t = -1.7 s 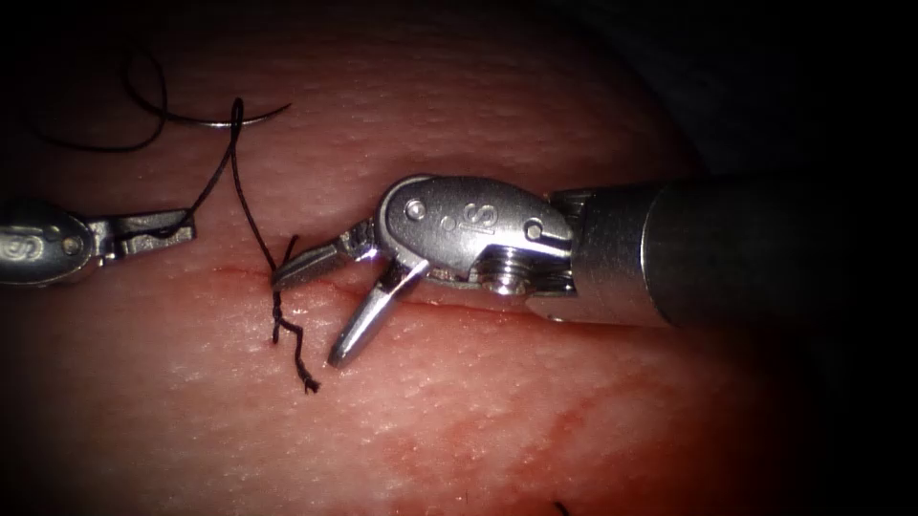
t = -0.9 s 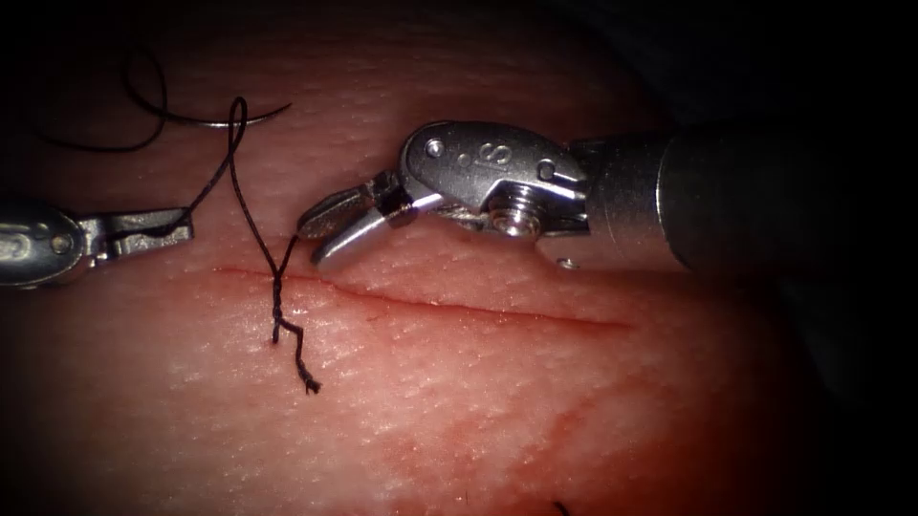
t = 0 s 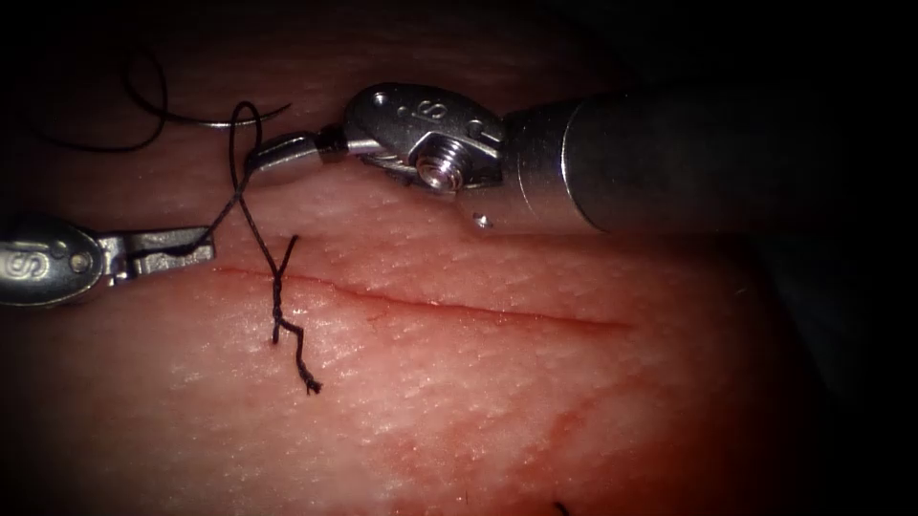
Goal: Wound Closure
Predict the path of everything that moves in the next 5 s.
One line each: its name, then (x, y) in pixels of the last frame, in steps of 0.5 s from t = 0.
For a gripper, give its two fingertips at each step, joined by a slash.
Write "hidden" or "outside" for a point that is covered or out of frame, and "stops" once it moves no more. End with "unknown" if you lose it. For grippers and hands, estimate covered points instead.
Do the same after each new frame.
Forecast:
black suture thread: (234, 191) (237, 191) (241, 191) (245, 189) (249, 188) (254, 192) (257, 200) (258, 210) (258, 214) (258, 219) (258, 226)
left gripper: (211, 241)/(212, 249) (226, 232)/(227, 241) (241, 224)/(242, 232) (259, 207)/(260, 215) (277, 189)/(278, 198) (289, 181)/(291, 190) (292, 186)/(293, 195) (285, 191)/(285, 201) (284, 191)/(284, 201) (280, 195)/(280, 205) (277, 203)/(277, 212)
right gripper: (248, 161)/(251, 168) (231, 146)/(234, 155) (214, 132)/(217, 142) (201, 138)/(205, 150) (203, 158)/(208, 171) (218, 208)/(226, 222) (228, 271)/(239, 283) (251, 313)/(285, 332) (242, 322)/(329, 360) (239, 349)/(332, 385) (233, 373)/(325, 405)

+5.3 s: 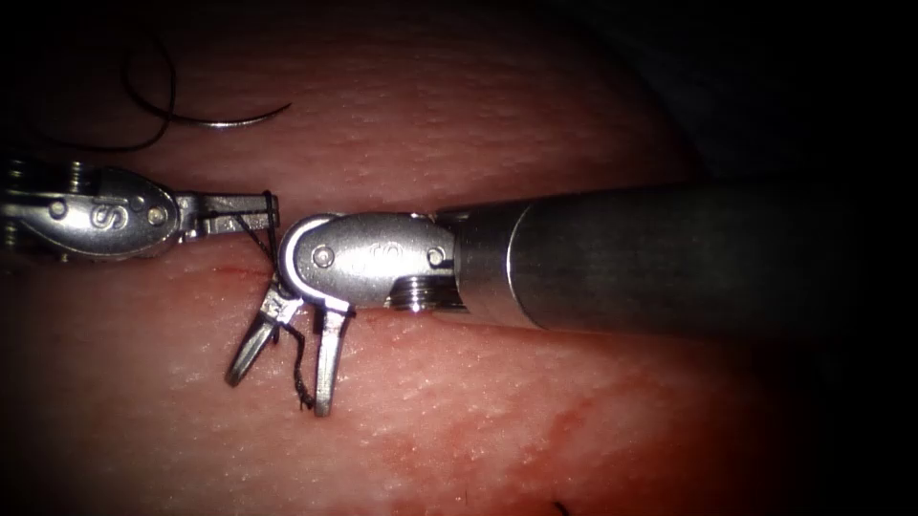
black suture thread: (258, 229) (257, 229) (250, 232) (237, 247) (225, 262) (213, 281) (202, 300) (196, 317) (208, 322) stops
left gripper: (275, 208)/(275, 216) (271, 206)/(271, 215) (254, 198)/(254, 206) (238, 242)/(238, 251) (221, 286)/(221, 295) outside outside outside outside outside outside
right gripper: (231, 383)/(321, 414) (234, 386)/(307, 414) (277, 404)/(290, 409) (283, 356)/(296, 361) (289, 308)/(303, 313) (288, 281)/(301, 287) (285, 258)/(296, 266) (281, 241)/(291, 250) (274, 240)/(286, 249) (269, 229)/(282, 238) (264, 215)/(281, 232)

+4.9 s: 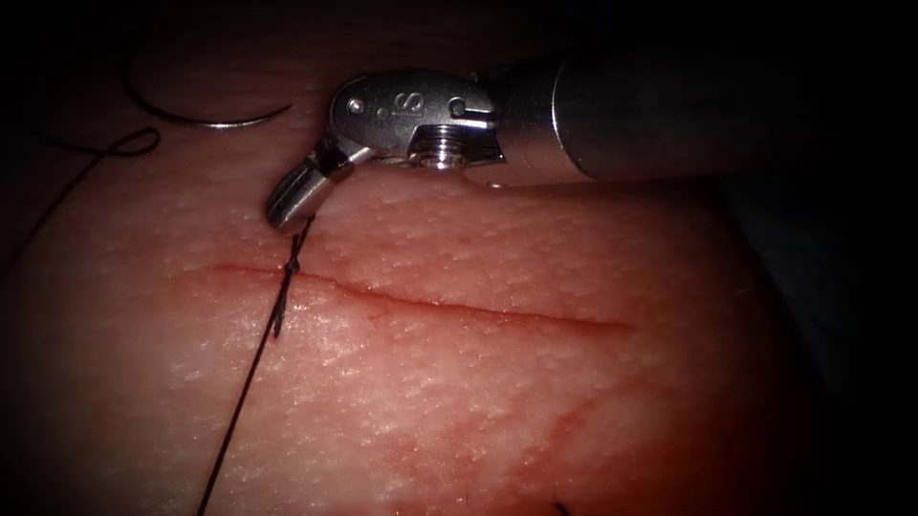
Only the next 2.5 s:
black suture thread: (204, 318) (215, 325) (223, 319) (226, 293) (228, 267) (229, 251)
left gripper: outside outside (211, 461)/(212, 471) (218, 391)/(219, 401) (225, 321)/(225, 331) (229, 280)/(229, 290)
right gripper: (268, 221)/(281, 231) (246, 191)/(278, 236) (241, 172)/(285, 239) (262, 169)/(306, 237) (284, 167)/(326, 236) (297, 165)/(339, 235)

